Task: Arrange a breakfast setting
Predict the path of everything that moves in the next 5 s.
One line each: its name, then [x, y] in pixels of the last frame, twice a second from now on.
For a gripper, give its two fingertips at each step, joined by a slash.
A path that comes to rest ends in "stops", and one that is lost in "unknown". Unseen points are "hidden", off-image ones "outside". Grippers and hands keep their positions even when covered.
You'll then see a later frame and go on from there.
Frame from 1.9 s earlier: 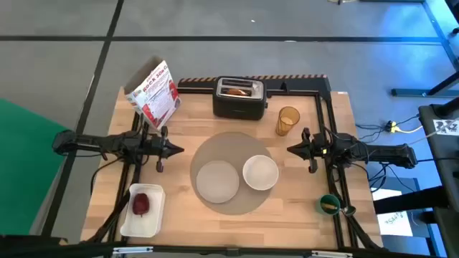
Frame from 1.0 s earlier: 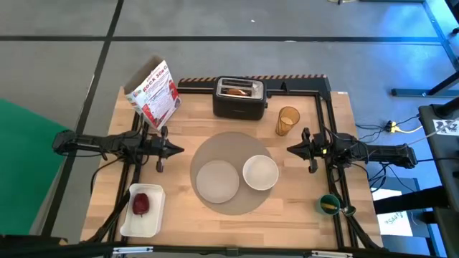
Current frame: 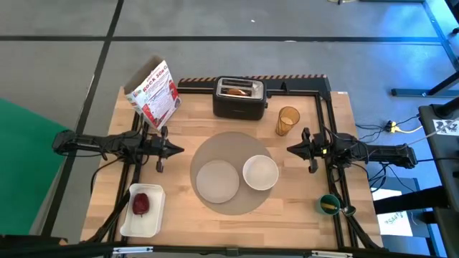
white and red cereal box: [153, 94] [153, 94] [153, 94] [153, 94] [153, 94] [153, 94] [153, 94] [153, 94] [153, 94] [156, 93] [174, 99]
robot's left gripper: [184, 151]/[184, 151] [184, 151]/[184, 151] [183, 145]/[183, 145] [182, 139]/[182, 139] [169, 122]/[169, 122] [138, 72]/[147, 80] [124, 83]/[143, 92] [127, 98]/[146, 105] [132, 98]/[145, 102] [143, 101]/[145, 101] [158, 102]/[158, 102]
robot's right gripper: [287, 150]/[287, 150] [296, 126]/[296, 126] [303, 115]/[303, 115] [297, 117]/[297, 116] [292, 122]/[291, 120] [291, 122]/[291, 120] [291, 122]/[291, 120] [289, 124]/[290, 122] [288, 127]/[288, 124] [290, 124]/[290, 122] [287, 119]/[289, 111]

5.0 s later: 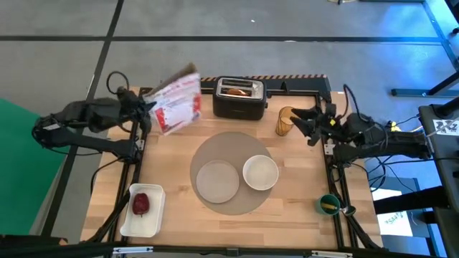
white and red cereal box: [174, 99] [189, 107] [204, 116] [214, 122] [219, 123] [221, 125] [232, 116] [238, 110] [229, 124] [225, 146] [226, 151]
robot's left gripper: [158, 102]/[158, 102] [181, 114]/[181, 114] [190, 116]/[190, 116] [183, 110]/[183, 110] [190, 113]/[190, 113] [195, 107]/[195, 113] [203, 112]/[202, 131] [212, 124]/[211, 136] [194, 120]/[192, 132] [197, 135]/[194, 146] [202, 135]/[197, 144]
robot's right gripper: [287, 119]/[289, 111] [246, 122]/[250, 109] [236, 124]/[240, 109] [243, 126]/[247, 108] [230, 130]/[232, 112] [232, 124]/[232, 122] [246, 112]/[246, 111] [248, 111]/[248, 109] [281, 89]/[285, 78] [288, 102]/[295, 92] [288, 111]/[294, 100]

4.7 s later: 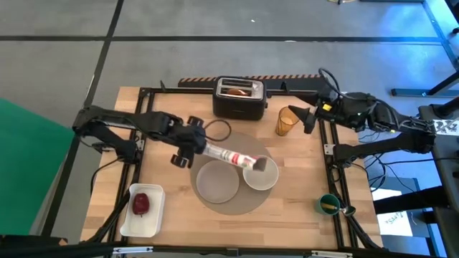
white and red cereal box: [227, 155] [225, 149] [223, 143] [227, 143] [227, 143] [229, 146] [233, 148] [231, 138] [220, 120] [209, 113] [222, 113]
robot's left gripper: [200, 140]/[196, 150] [205, 130]/[199, 138] [208, 121]/[201, 128] [215, 122]/[207, 126] [216, 120]/[208, 125] [215, 123]/[208, 129] [211, 129]/[205, 138] [203, 130]/[201, 141] [197, 124]/[199, 134] [205, 129]/[205, 140] [213, 130]/[213, 142]
robot's right gripper: [288, 107]/[295, 96] [288, 111]/[295, 100] [288, 111]/[295, 101] [288, 111]/[295, 101] [285, 113]/[292, 102] [281, 114]/[287, 104] [282, 113]/[288, 103] [283, 111]/[288, 101] [283, 108]/[284, 97] [252, 116]/[253, 103] [240, 123]/[241, 112]

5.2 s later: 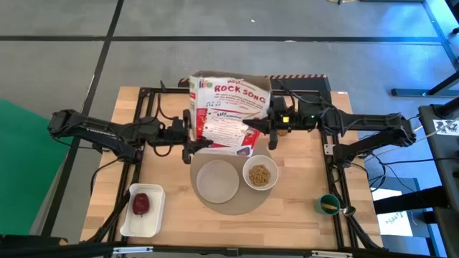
white and red cereal box: [228, 113] [229, 123] [214, 110] [184, 107] [176, 104] [173, 100] stops
robot's left gripper: [213, 126]/[213, 140] [215, 109]/[218, 124] [206, 103]/[206, 104] [172, 101]/[172, 101] [166, 99]/[166, 99] [165, 98]/[170, 101] [150, 79]/[163, 88] [163, 77]/[171, 91] [211, 93]/[217, 109] stops
robot's right gripper: [243, 120]/[243, 118] [246, 130]/[246, 128] [249, 122]/[251, 112] [261, 114]/[265, 103] [260, 112]/[264, 102] [260, 114]/[264, 104] [262, 111]/[269, 102] [247, 101]/[252, 93] [242, 94]/[248, 86] [237, 95]/[240, 89] [238, 92]/[238, 91]

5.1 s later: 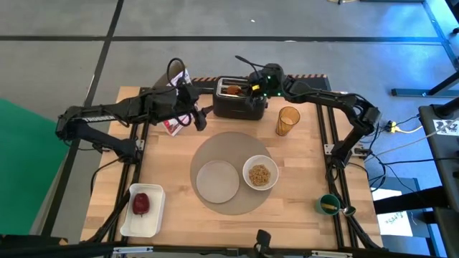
bagel half: [236, 91] [231, 100] [225, 114] [224, 124] [223, 124] [223, 125] [221, 126] [212, 141] [206, 162] [206, 171] [208, 175]
robot's left gripper: [210, 91]/[217, 104] [204, 106]/[209, 114] [205, 118]/[208, 121] [210, 116]/[210, 118] [214, 118]/[216, 120] [220, 123]/[220, 124] [217, 120]/[217, 120] [206, 131]/[207, 132] [203, 162]/[203, 163] [204, 165]/[205, 166] [199, 164]/[203, 167]
robot's right gripper: [237, 91]/[238, 90] [234, 96]/[234, 95] [226, 122]/[226, 122] [226, 132]/[226, 132] [227, 132]/[227, 132] [226, 134]/[226, 134] [225, 147]/[225, 142] [233, 127]/[237, 117] [237, 132]/[240, 124] stops

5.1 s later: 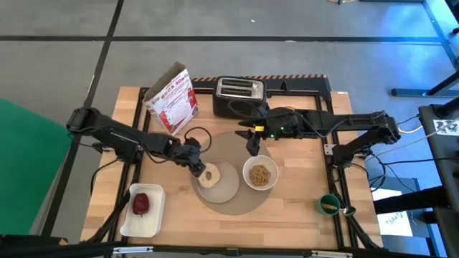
dark red apple: [141, 204] [141, 204] hidden hidden hidden hidden hidden [166, 191] [173, 180] [180, 169] [202, 138]
white rectangular tray: [143, 211] [143, 211] [143, 211] [143, 211] [143, 210] [143, 210] [144, 207] [151, 202] stops
robot's left gripper: [197, 161]/[201, 165] [158, 187]/[164, 194] [136, 198]/[146, 201] [131, 205]/[148, 210] [135, 207]/[154, 212] [136, 206]/[154, 213] [143, 201]/[160, 208] [150, 191]/[167, 195] [150, 192]/[163, 196] [169, 177]/[180, 180] [204, 141]/[207, 135]
robot's right gripper: [235, 131]/[238, 124] [235, 132]/[238, 125] [235, 132]/[238, 124] [235, 130]/[238, 122] [236, 129]/[238, 122] [235, 129]/[238, 121] [235, 129]/[237, 122] [234, 128]/[236, 121] [234, 129]/[237, 121] [238, 124]/[239, 117] [229, 148]/[228, 138]

